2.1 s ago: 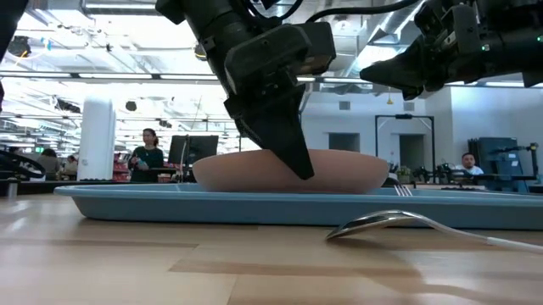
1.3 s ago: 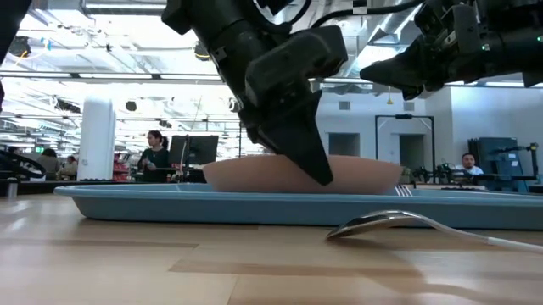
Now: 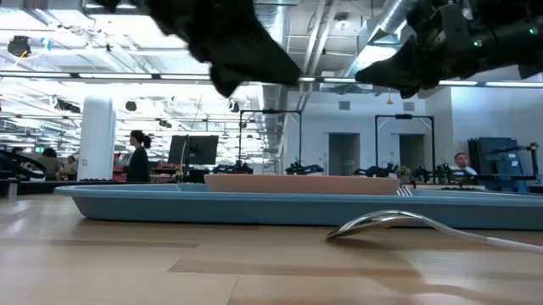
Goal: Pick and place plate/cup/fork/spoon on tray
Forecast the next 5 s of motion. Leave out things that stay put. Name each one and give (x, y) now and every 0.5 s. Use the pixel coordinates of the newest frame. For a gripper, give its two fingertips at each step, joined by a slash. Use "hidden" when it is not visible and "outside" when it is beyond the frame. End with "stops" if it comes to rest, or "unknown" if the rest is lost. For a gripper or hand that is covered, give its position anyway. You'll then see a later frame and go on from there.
metal spoon: (434, 229) (434, 229) (434, 229) (435, 228) (436, 226) (403, 214) (348, 195) (342, 220) (336, 244) (331, 264) (331, 264)
robot's left gripper: (301, 78)/(301, 77) (201, 57)/(201, 57) (166, 72)/(166, 72) (164, 74)/(164, 74) (160, 80)/(160, 80) (157, 83)/(157, 83) (157, 82)/(157, 82) (151, 79)/(151, 79) (150, 78)/(150, 78) (128, 67)/(128, 67) (129, 78)/(129, 78)
robot's right gripper: (357, 74)/(357, 74) (367, 79)/(367, 79) (463, 102)/(460, 115) outside outside outside outside outside (464, 276)/(449, 269) (327, 170)/(342, 190) (302, 199)/(331, 215)

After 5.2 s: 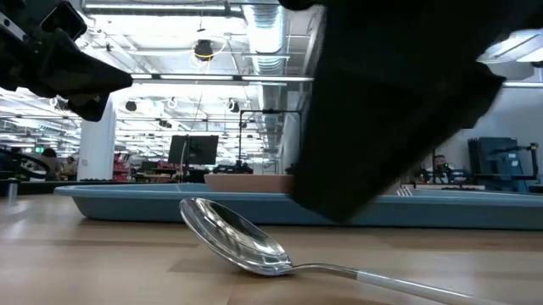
metal spoon: (331, 264) (340, 262) (351, 259) (385, 260) (433, 222) (434, 66) (440, 132) (428, 175) hidden hidden hidden
robot's right gripper: (303, 211)/(333, 221) (321, 291)/(341, 275) (368, 303)/(372, 293) outside (463, 243)/(464, 243) (440, 66)/(442, 69) (431, 137)/(431, 137) (408, 174)/(408, 174) (407, 197)/(408, 197) (403, 205)/(405, 205) (399, 205)/(409, 205)

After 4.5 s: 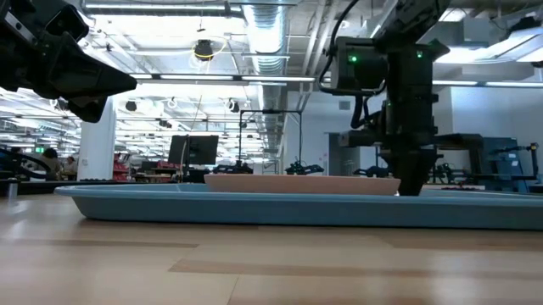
robot's left gripper: (135, 82)/(135, 82) (135, 82)/(135, 82) (136, 83)/(136, 83) (135, 83)/(134, 83) (118, 84)/(118, 84) (97, 70)/(97, 70) outside outside outside outside outside
robot's right gripper: (403, 205)/(405, 205) (399, 205)/(409, 205) (403, 200)/(413, 200) (411, 171)/(418, 170) (351, 122)/(351, 122) (330, 115)/(330, 115) (334, 97)/(334, 97) (348, 82)/(348, 82) (346, 71)/(346, 71) stops

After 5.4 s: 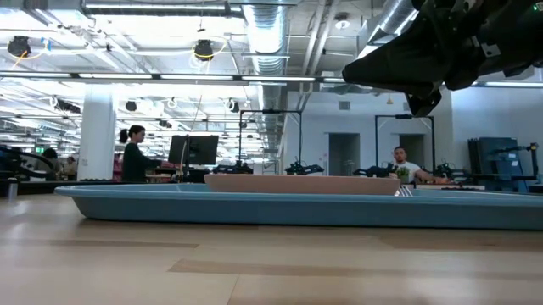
orange-red cup: hidden (2, 125) (2, 125) (3, 129) (13, 121) (136, 117) (191, 135) (204, 150) (206, 162) stops
robot's left gripper: outside outside outside outside outside (143, 81)/(143, 81) (197, 115)/(197, 115) (210, 126)/(210, 126) (211, 145)/(211, 145) stops
robot's right gripper: (345, 72)/(345, 73) (344, 75)/(344, 76) (345, 79)/(345, 79) (345, 80)/(345, 80) (343, 72)/(343, 73) (332, 59)/(332, 59) (333, 74)/(333, 75) (328, 80)/(328, 80) stops

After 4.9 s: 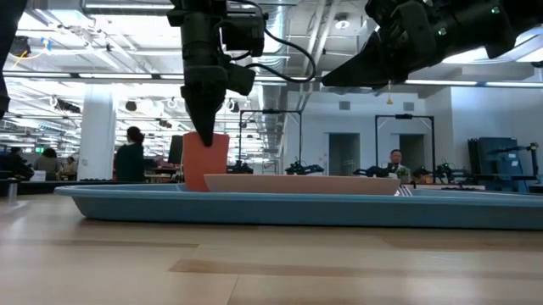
robot's left gripper: (210, 146)/(210, 146) (209, 146)/(210, 146) (209, 135)/(209, 134) (234, 94)/(230, 90) (267, 131)/(267, 131) (260, 177)/(260, 177) (244, 189)/(244, 189) (260, 108)/(260, 108) (205, 60)/(205, 60) (170, 85)/(170, 85) (160, 107)/(160, 107)
robot's right gripper: (323, 80)/(323, 80) (323, 80)/(323, 80) (323, 80)/(323, 80) (324, 82)/(324, 82) (348, 59)/(348, 59) (346, 60)/(346, 61) (346, 61)/(346, 61) (345, 61)/(345, 61) (330, 68)/(330, 68) (337, 82)/(337, 82) (387, 94)/(387, 94)

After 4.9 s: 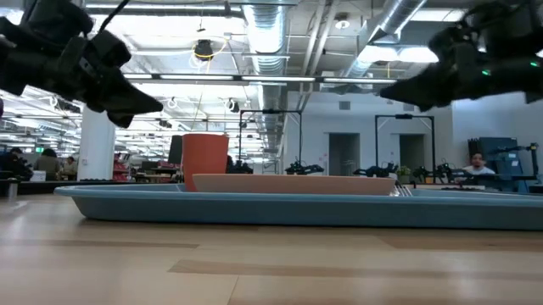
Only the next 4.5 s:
robot's left gripper: (163, 104)/(163, 104) (152, 97)/(152, 97) (151, 88)/(151, 88) (152, 95)/(152, 95) stops
robot's right gripper: (379, 89)/(379, 89) (406, 98)/(406, 98) (416, 88)/(416, 89) (415, 93)/(415, 94) stops

